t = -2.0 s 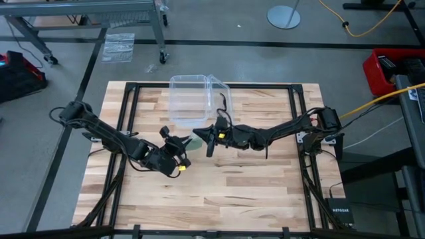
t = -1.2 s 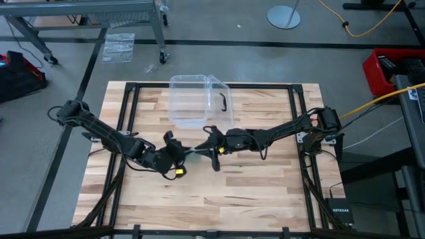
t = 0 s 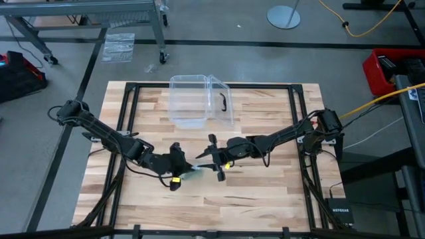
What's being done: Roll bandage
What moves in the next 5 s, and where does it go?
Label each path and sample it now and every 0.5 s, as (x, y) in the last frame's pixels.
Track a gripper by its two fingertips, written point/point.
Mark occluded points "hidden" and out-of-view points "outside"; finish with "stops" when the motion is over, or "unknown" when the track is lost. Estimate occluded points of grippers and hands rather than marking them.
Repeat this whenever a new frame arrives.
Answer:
green bandage roll: (193, 175) (194, 176) (194, 176) (194, 177) (190, 173) (193, 167) (192, 165) (194, 165) (194, 166) stops
robot's left gripper: (194, 168)/(195, 169) (196, 169)/(196, 170) (197, 169)/(197, 170) (197, 169)/(197, 170) (197, 161)/(198, 164) (196, 155)/(197, 159) (196, 157)/(196, 158) (196, 158)/(196, 159) (195, 158)/(195, 158) (193, 160)/(193, 161) (185, 165)/(185, 165)
robot's right gripper: (197, 166)/(196, 158) (198, 170)/(196, 162) (197, 170)/(195, 166) (196, 168)/(196, 168) (196, 163)/(196, 163) (197, 159)/(197, 159) stops

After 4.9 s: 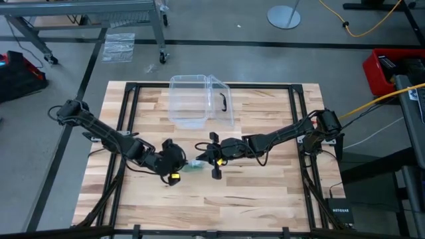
green bandage roll: (191, 167) (190, 171) (188, 173) (187, 173) (189, 171) (190, 170) (195, 165) (197, 161) (194, 153) (195, 135) (189, 92)
clear zip bag: (192, 165) (190, 169) (188, 171) (187, 171) (189, 170) (191, 168) (196, 165) (197, 161) (194, 153) (194, 135) (189, 92)
robot's left gripper: (186, 164)/(186, 164) (178, 172)/(178, 172) (169, 181)/(169, 181) (172, 179)/(173, 182) (177, 169)/(179, 176) (186, 159)/(188, 165) (191, 155)/(191, 158) (191, 157)/(191, 157) (184, 148)/(184, 148) (188, 135)/(188, 135) (179, 86)/(179, 86)
robot's right gripper: (197, 158)/(197, 158) (196, 158)/(196, 158) (197, 159)/(197, 159) (196, 158)/(196, 158) (196, 162)/(196, 162) (196, 162)/(196, 162) (193, 164)/(193, 164) (193, 164)/(193, 164) (191, 161)/(191, 160) (203, 144)/(203, 142) (215, 138)/(215, 137)

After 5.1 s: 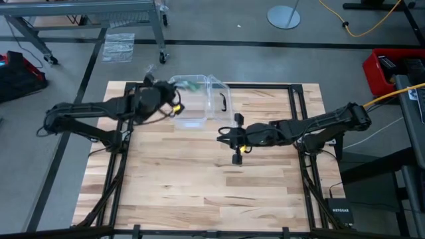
green bandage roll: (188, 86) (192, 86) (189, 98) (189, 100) (192, 107) stops
clear zip bag: (188, 86) (191, 86) (189, 96) (189, 97) (191, 102) stops
robot's left gripper: (178, 83)/(178, 83) (184, 82)/(184, 82) (183, 94)/(183, 94) (182, 95)/(184, 98) (186, 100)/(189, 105) (182, 92)/(185, 97) (194, 94)/(196, 99) (203, 97)/(206, 102) (200, 102)/(202, 107) (203, 111)/(205, 116) (208, 131)/(210, 136)
robot's right gripper: (216, 139)/(216, 138) (222, 141)/(222, 140) (229, 140)/(229, 139) (234, 141)/(234, 140) (236, 127)/(237, 126) (237, 110)/(238, 109) (235, 102)/(235, 102) (227, 103)/(228, 102) (224, 112)/(227, 111) (224, 117)/(226, 116) (225, 119)/(226, 117)

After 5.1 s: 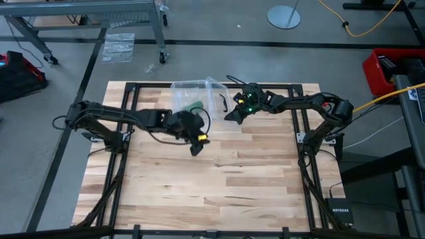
robot's left gripper: (208, 137)/(209, 142) (204, 143)/(207, 147) (219, 147)/(223, 149) (218, 132)/(222, 133) (216, 124)/(220, 125) (220, 127)/(225, 129) (221, 129)/(226, 131) (220, 126)/(226, 128) stops
robot's right gripper: (225, 119)/(226, 117) (225, 117)/(226, 115) (227, 116)/(228, 114) (230, 117)/(231, 115) (230, 117)/(231, 115) (230, 117)/(231, 115) (233, 118)/(235, 115) (233, 115)/(235, 112) (252, 116)/(254, 113) (255, 120)/(258, 118) (254, 125)/(257, 124)

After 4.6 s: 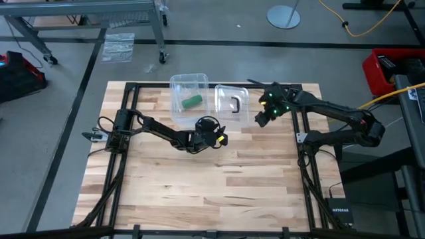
robot's right gripper: (255, 120)/(258, 118) (255, 126)/(258, 125) (250, 133)/(253, 133) (256, 134)/(260, 134) (252, 125)/(255, 126) (250, 123)/(252, 124) (249, 119)/(252, 120) (248, 113)/(249, 115) (247, 113)/(249, 115) (245, 113)/(247, 115) (244, 115)/(245, 118)

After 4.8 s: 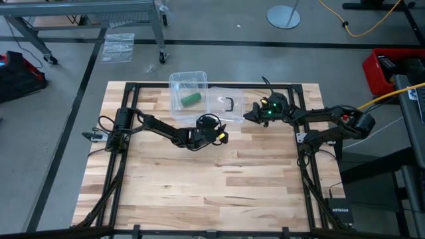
green bandage roll: (191, 100) (191, 99) (190, 98) (188, 98) (187, 98) (186, 98) (186, 98) (186, 98) (183, 97) (180, 97) (178, 97)
clear zip bag: (190, 94) (189, 94) (189, 93) (187, 92) (185, 92) (185, 92) (185, 92) (184, 92) (182, 92) (179, 92) (176, 92)
clear plastic box with hinged lid: (205, 99) (204, 99) (202, 98) (199, 98) (197, 98) (197, 98) (197, 98) (196, 98) (194, 97) (192, 96) (190, 96)
robot's left gripper: (220, 122)/(226, 124) (220, 121)/(226, 124) (220, 121)/(226, 124) (220, 121)/(226, 124) (222, 123)/(227, 126) (221, 121)/(226, 124) (220, 121)/(226, 124) (220, 121)/(226, 125) (221, 122)/(226, 125) (224, 126)/(229, 130) (225, 127)/(229, 133)
robot's right gripper: (243, 116)/(245, 118) (244, 114)/(245, 117) (241, 108)/(243, 111) (234, 116)/(236, 118) (232, 113)/(234, 115) (232, 113)/(234, 115) (231, 115)/(233, 117) (230, 117)/(231, 120) (228, 115)/(229, 116) (227, 111)/(227, 112) (227, 110)/(228, 111)

